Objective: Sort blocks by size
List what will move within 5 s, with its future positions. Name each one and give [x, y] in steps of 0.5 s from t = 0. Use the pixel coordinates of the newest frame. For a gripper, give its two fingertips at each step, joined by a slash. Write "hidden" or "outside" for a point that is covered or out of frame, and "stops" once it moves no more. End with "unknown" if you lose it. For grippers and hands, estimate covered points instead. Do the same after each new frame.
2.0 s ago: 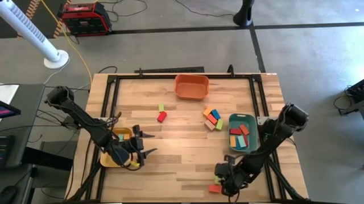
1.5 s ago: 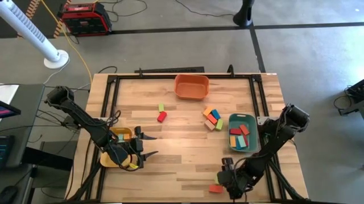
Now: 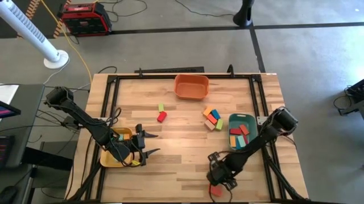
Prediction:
robot's right gripper: [218, 175]/[215, 169] [206, 169]/[204, 163] [206, 169]/[201, 159] [208, 170]/[204, 161] [208, 168]/[206, 162] [205, 164]/[205, 158] [215, 157]/[217, 151] [233, 144]/[237, 139] [240, 131]/[246, 128] stops

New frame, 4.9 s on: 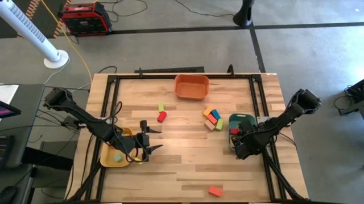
red block: [162, 117] [162, 117] [162, 117] [162, 117] [162, 117] [162, 117] [162, 117] [162, 117] hidden [163, 123] [163, 124]
orange plastic bin: [192, 87] [192, 87] [192, 87] [192, 87] [192, 87] [192, 87] [192, 89] [191, 92] [188, 93] stops
robot's left gripper: [162, 133]/[163, 144] [163, 127]/[164, 138] [158, 113]/[161, 122] [155, 120]/[158, 129] [158, 134]/[158, 144] [150, 137]/[150, 147] [147, 141]/[146, 151] stops
robot's right gripper: [240, 131]/[247, 128] [239, 130]/[246, 127] [231, 128]/[239, 124] [194, 122]/[199, 115] [173, 113]/[175, 107] [161, 106]/[165, 100] [160, 105]/[164, 99] [159, 109]/[163, 103] [162, 116]/[164, 109] [170, 115]/[171, 108] [172, 123]/[171, 116]

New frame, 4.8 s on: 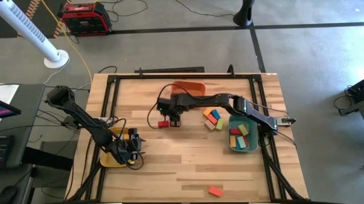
robot's right gripper: [173, 116]/[174, 109] [170, 126]/[169, 119] [171, 125]/[169, 117] [173, 127]/[172, 119] [182, 133]/[180, 125] [184, 141]/[183, 133] [179, 144]/[182, 136] [176, 138]/[182, 132] [177, 136]/[184, 133] [177, 137]/[184, 135] [179, 141]/[185, 135]

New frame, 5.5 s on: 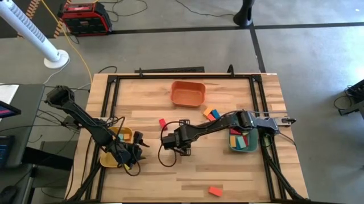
robot's right gripper: [185, 140]/[185, 131] [184, 133]/[183, 125] [184, 134]/[182, 127] [185, 137]/[183, 130] [185, 136]/[184, 131] [184, 128]/[184, 122] [206, 122]/[208, 115] [227, 126]/[230, 121] [238, 135]/[241, 131] [243, 138]/[247, 134] [241, 138]/[246, 134]

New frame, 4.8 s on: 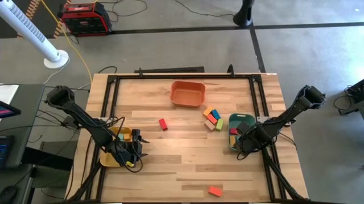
lime green block: hidden [238, 134] [235, 126] hidden hidden [235, 124] stops
robot's right gripper: [241, 138]/[246, 135] [240, 140]/[246, 134] [237, 133]/[244, 127] [215, 134]/[220, 126] [210, 136]/[215, 129] [212, 130]/[217, 123] [206, 127]/[211, 120] [200, 135]/[205, 128] [198, 125]/[202, 117] [196, 119]/[201, 112] [194, 130]/[198, 123]

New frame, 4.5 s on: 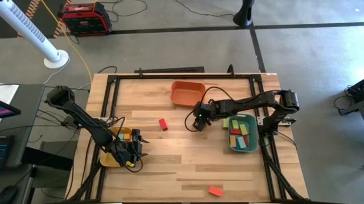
robot's right gripper: [196, 119]/[201, 112] [194, 130]/[198, 123] [200, 132]/[204, 124] [206, 136]/[210, 128] [206, 137]/[210, 130] [204, 137]/[207, 133] [187, 119]/[190, 114] [185, 94]/[189, 90] [186, 98]/[190, 95] [186, 100]/[190, 96] [184, 100]/[189, 94]

